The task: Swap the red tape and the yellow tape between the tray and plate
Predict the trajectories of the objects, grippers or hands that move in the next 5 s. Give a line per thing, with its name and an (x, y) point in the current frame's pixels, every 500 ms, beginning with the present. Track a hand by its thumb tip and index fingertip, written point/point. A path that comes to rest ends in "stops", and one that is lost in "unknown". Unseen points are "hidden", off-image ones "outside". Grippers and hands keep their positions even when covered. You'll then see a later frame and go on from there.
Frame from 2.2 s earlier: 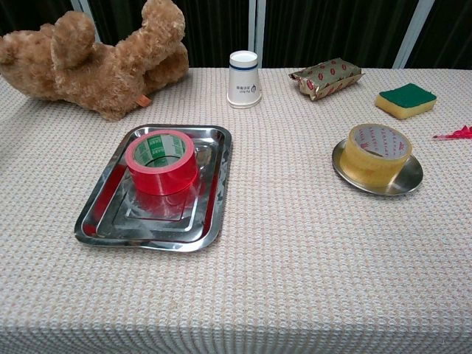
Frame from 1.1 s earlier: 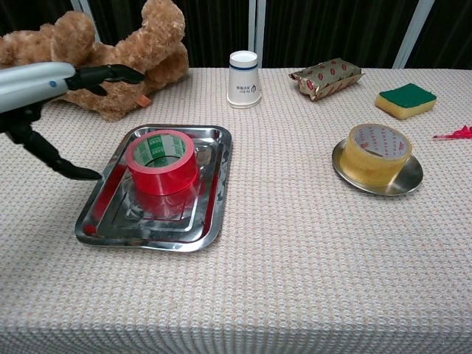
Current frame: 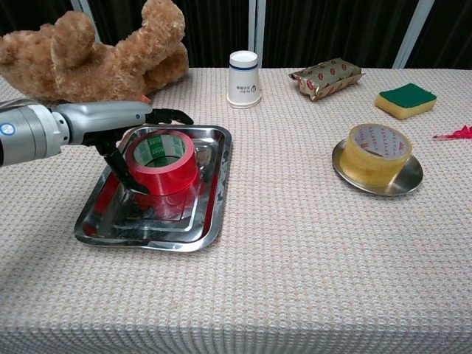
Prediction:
red tape roll: (162, 162) (162, 163) (167, 155) (200, 121) (254, 113) (284, 133) (288, 136) stops
left robot hand: (148, 192)/(192, 122) (149, 191)/(192, 132) (154, 183)/(195, 128) (189, 149)/(227, 92) (243, 138)/(278, 85) (272, 156)/(307, 104) (216, 145)/(247, 83) (123, 135)/(147, 60) (19, 152)/(32, 62) outside outside
right robot hand: outside outside outside outside outside outside outside outside (446, 165)/(411, 85) (400, 184)/(362, 110) (388, 173)/(357, 107)

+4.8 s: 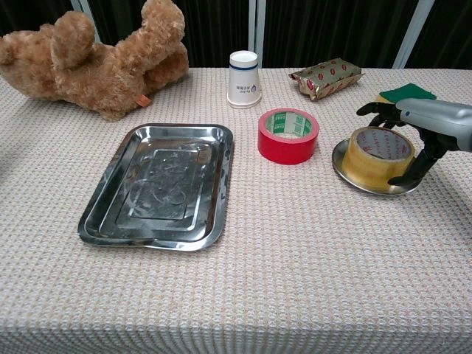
red tape roll: (288, 136) (288, 136) (288, 136) (288, 136) (288, 136) (289, 134) (303, 128) (357, 135) (380, 150) (379, 154) (379, 156)
yellow tape roll: (378, 158) (378, 133) (318, 174) (299, 198) stops
left robot hand: outside outside outside outside outside outside outside outside outside (44, 170)/(74, 69) (142, 171)/(202, 65)
right robot hand: (389, 182)/(358, 113) (388, 160)/(356, 97) (334, 201)/(288, 136) (322, 209)/(262, 126) (323, 156)/(277, 81) (290, 159)/(254, 102) (300, 153)/(270, 108) (354, 164)/(319, 111) (384, 170)/(349, 101) (424, 129)/(398, 39) outside

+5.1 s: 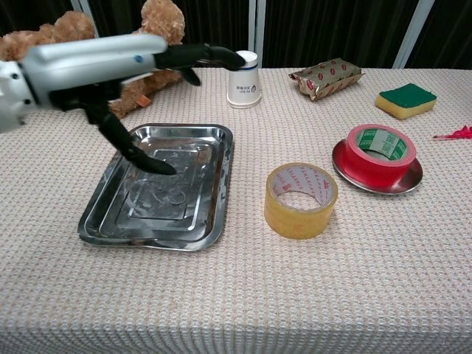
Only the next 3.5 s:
yellow tape roll: (301, 201) (301, 201) (301, 201) (301, 201) (297, 198) (203, 136) (178, 155) (180, 156)
left robot hand: (175, 172)/(244, 63) (258, 218)/(343, 133) (276, 229)/(355, 160) (280, 232)/(349, 181) (283, 226)/(339, 181) (197, 161)/(239, 110) (168, 174)/(212, 107) (77, 128)/(95, 41)

